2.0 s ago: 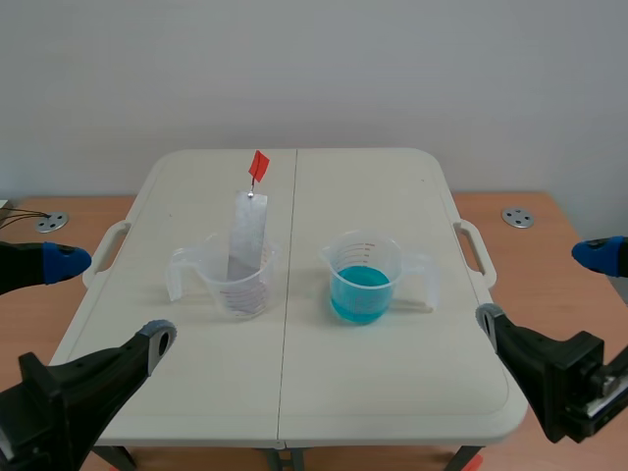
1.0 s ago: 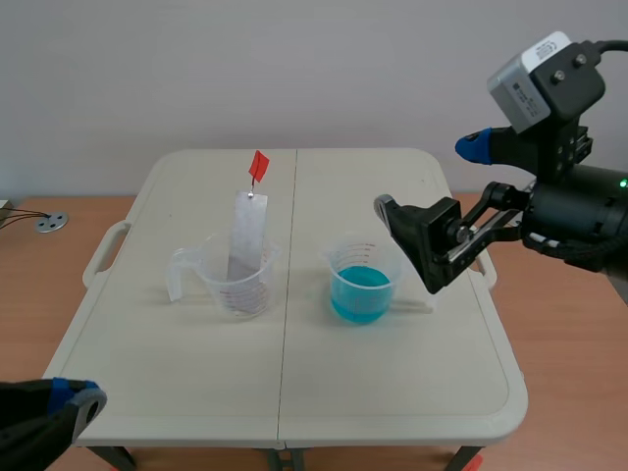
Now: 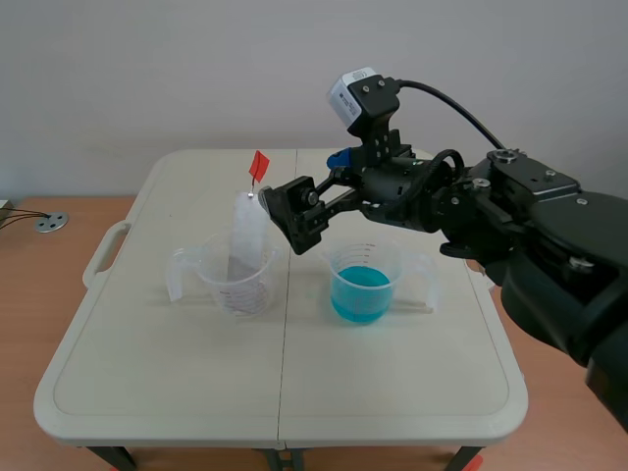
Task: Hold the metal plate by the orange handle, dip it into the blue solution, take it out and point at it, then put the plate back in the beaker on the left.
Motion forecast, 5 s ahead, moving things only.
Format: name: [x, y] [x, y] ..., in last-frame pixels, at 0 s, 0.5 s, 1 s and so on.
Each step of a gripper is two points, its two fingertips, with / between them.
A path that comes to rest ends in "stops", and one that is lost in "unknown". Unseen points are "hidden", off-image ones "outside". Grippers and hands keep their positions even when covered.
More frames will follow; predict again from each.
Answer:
metal plate with orange handle: [247, 241] [247, 241] [247, 241] [247, 241] [247, 241] [243, 241] [229, 239] [228, 234] [216, 217] [217, 158] [259, 123]
robot's right gripper: [271, 193]/[333, 165] [235, 179]/[296, 157] [217, 173]/[279, 154] [231, 168]/[267, 158] [243, 168]/[257, 164] [251, 170]/[252, 170] [220, 169]/[222, 168] [219, 165]/[220, 165] [208, 148]/[209, 148] [209, 79]/[211, 78] [258, 6]/[260, 5]

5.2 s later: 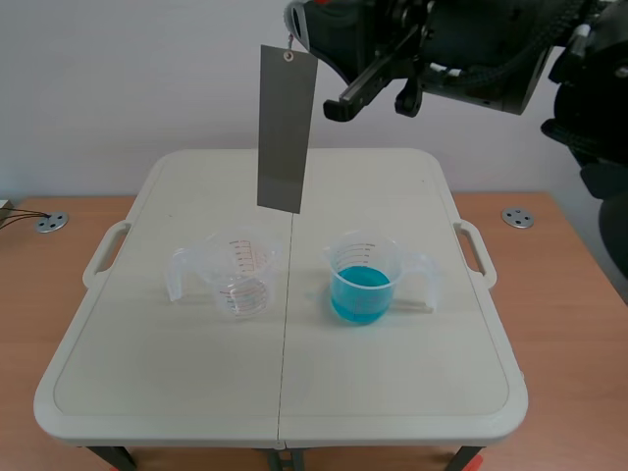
metal plate with orange handle: [286, 115] [343, 118] [399, 122] [400, 123] [401, 125] [401, 126] [401, 126] [401, 126] [401, 126] [393, 149] [385, 173]
robot's left gripper: outside outside [130, 288]/[130, 288] [268, 245]/[268, 245] [321, 213]/[321, 213] [321, 215]/[321, 215] [321, 215]/[321, 215] [179, 191]/[179, 191] outside outside outside
robot's right gripper: [303, 12]/[304, 11] [406, 11]/[408, 10] [434, 21]/[435, 20] [434, 21]/[435, 20] [433, 26]/[435, 25] [433, 27]/[435, 26] [433, 27]/[435, 26] [433, 27]/[435, 26] [433, 27]/[434, 26] [431, 41]/[432, 40] [419, 83]/[420, 82]

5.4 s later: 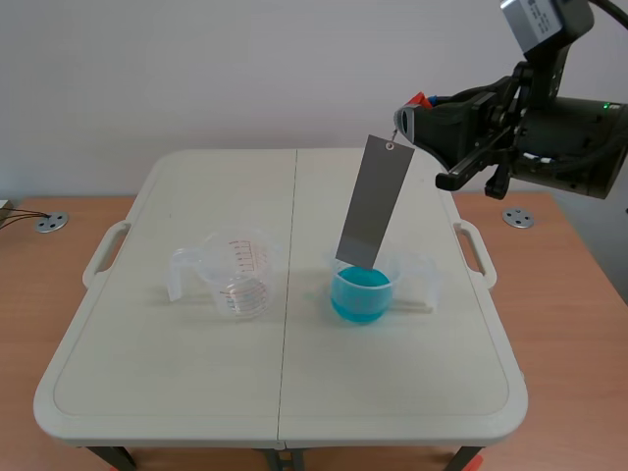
metal plate with orange handle: [379, 191] [372, 217] [365, 246] [366, 253] [367, 253] [367, 253] [367, 253] [367, 253] [366, 242] [364, 230] [363, 219]
robot's right gripper: [408, 116]/[409, 115] [387, 150]/[388, 149] [377, 192]/[379, 191] [381, 199]/[383, 198] [381, 199]/[383, 198] [381, 199]/[383, 198] [381, 199]/[383, 198] [381, 199]/[383, 198] [381, 199]/[383, 198] [381, 196]/[383, 196] [381, 156]/[382, 155]

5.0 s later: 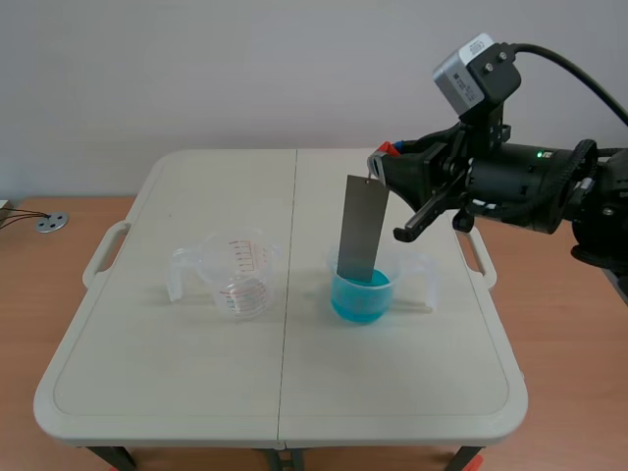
metal plate with orange handle: [363, 219] [362, 189] [361, 159] [363, 151] [365, 144] [366, 139] [367, 139] [367, 139] [367, 129] [358, 103] [301, 77]
robot's left gripper: outside outside [56, 303]/[56, 303] [175, 265]/[175, 265] [255, 234]/[255, 234] [304, 222]/[304, 222] [306, 222]/[306, 222] [264, 223]/[264, 223] outside outside outside
robot's right gripper: [381, 156]/[382, 155] [387, 105]/[388, 104] [379, 76]/[380, 75] [390, 47]/[392, 45] [390, 47]/[392, 45] [390, 47]/[392, 45] [390, 47]/[392, 45] [390, 47]/[392, 46] [390, 46]/[391, 44] outside outside

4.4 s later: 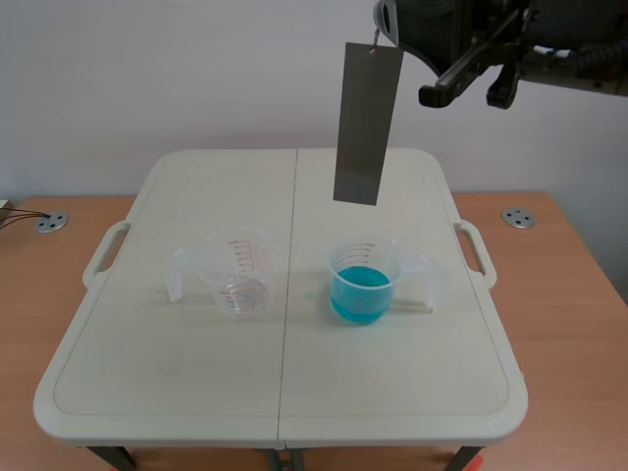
metal plate with orange handle: [368, 109] [318, 80] [234, 65] [208, 106] [209, 146] [207, 177] [209, 184] [224, 190] [242, 216] [249, 233] [251, 235]
robot's right gripper: [391, 10]/[393, 9] outside outside [215, 3]/[217, 3] [215, 54]/[216, 53] [199, 94]/[201, 93] [205, 102]/[206, 101] [210, 108]/[212, 107] [234, 145]/[235, 144] [249, 169]/[250, 168] [254, 177]/[255, 176]

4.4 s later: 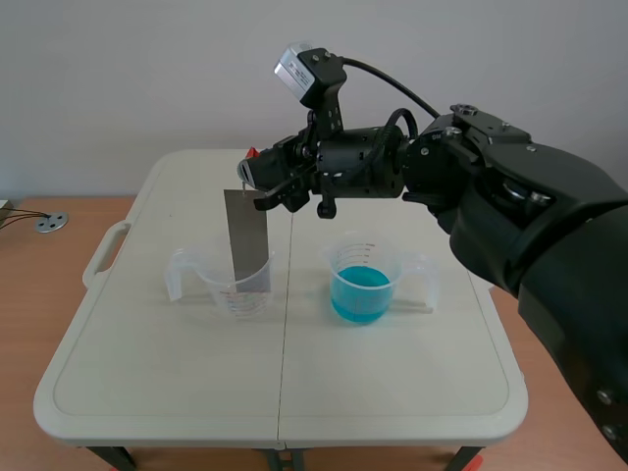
robot's left gripper: outside outside outside outside outside outside outside/[82, 383] [93, 208]/[160, 295] [137, 188]/[203, 271] stops
robot's right gripper: [247, 166]/[249, 166] [253, 175]/[254, 174] [254, 177]/[255, 177] [235, 190]/[273, 167] [234, 165]/[292, 140] [323, 153]/[383, 116] [352, 213]/[418, 161] [384, 245]/[458, 186] [435, 268]/[512, 209] [443, 263]/[521, 205] [443, 266]/[521, 208]

